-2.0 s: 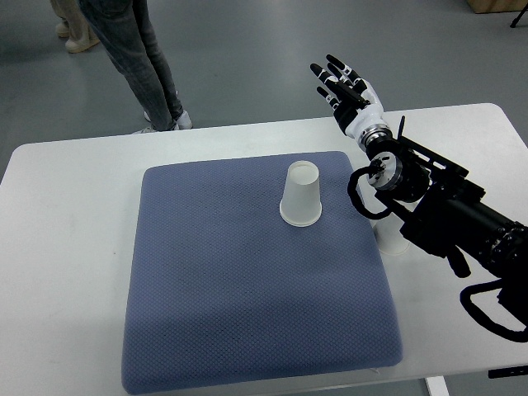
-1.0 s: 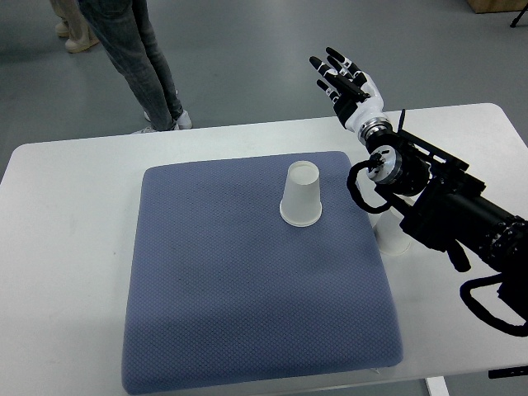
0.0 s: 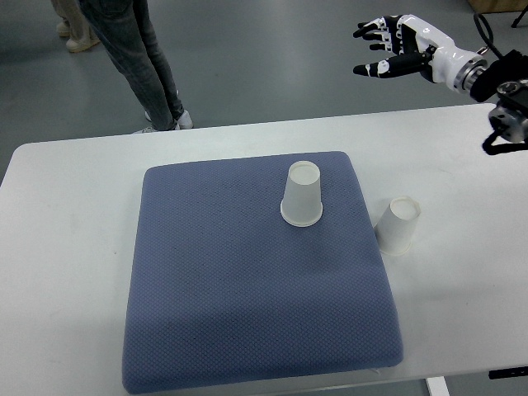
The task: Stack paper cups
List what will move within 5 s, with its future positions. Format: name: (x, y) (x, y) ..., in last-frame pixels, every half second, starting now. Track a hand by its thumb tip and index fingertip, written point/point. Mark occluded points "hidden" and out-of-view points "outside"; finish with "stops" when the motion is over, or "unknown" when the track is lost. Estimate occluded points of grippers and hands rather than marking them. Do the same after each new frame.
white paper cup: (397, 226) (397, 226) (397, 226) (397, 226) (397, 226) (397, 226) (399, 227) (402, 225) (402, 215) (384, 193) (355, 164)
white and black robot hand: (355, 70)/(355, 35) (455, 173)/(427, 147) (431, 206)/(401, 186) (419, 223)/(389, 204) (409, 237)/(379, 220) (407, 240)/(377, 222) (410, 243)/(382, 224) (410, 238)/(384, 222) (406, 227)/(384, 211) (388, 206)/(365, 190) (361, 177)/(334, 162)

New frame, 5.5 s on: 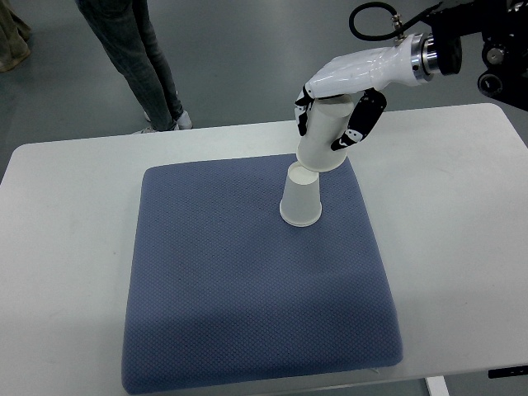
white paper cup: (325, 134) (303, 153) (298, 161) (299, 163) (301, 164) (302, 180) (302, 191) stops
white and black robot hand: (332, 148)/(302, 134) (309, 165)/(280, 153) (304, 172)/(276, 162) (305, 174)/(278, 163) (306, 177)/(280, 165) (313, 178)/(282, 165) (312, 159)/(280, 138) (299, 131)/(271, 101) outside (357, 31)/(337, 17) (351, 72)/(332, 58)

